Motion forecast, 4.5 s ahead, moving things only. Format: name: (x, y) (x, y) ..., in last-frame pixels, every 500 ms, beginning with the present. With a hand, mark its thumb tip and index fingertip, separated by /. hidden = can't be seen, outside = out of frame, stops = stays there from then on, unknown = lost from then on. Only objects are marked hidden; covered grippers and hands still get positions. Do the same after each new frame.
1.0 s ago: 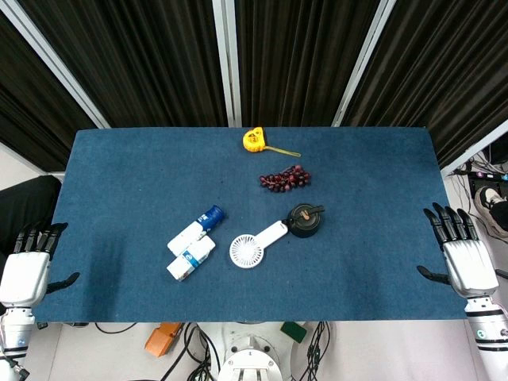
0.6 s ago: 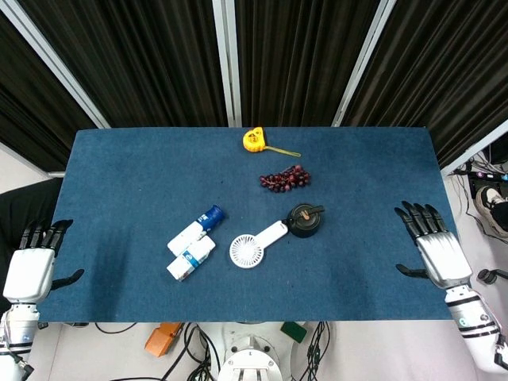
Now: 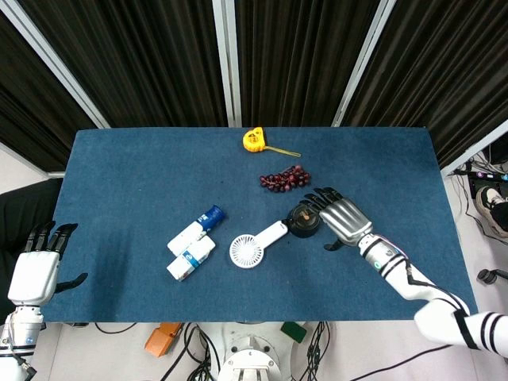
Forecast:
small black teapot: (304, 221) (304, 221) (304, 221) (306, 221) (307, 223) (308, 226) (310, 229) (313, 231) (317, 230) (320, 232)
right robot hand: (325, 247)/(301, 202) (315, 242)/(301, 207) (315, 241)/(304, 210) (315, 244)/(303, 214) (316, 249)/(306, 220) (317, 253)/(311, 228) (314, 247)/(312, 227) (312, 239)/(312, 222) (315, 240)/(316, 223) (318, 242)/(317, 225)

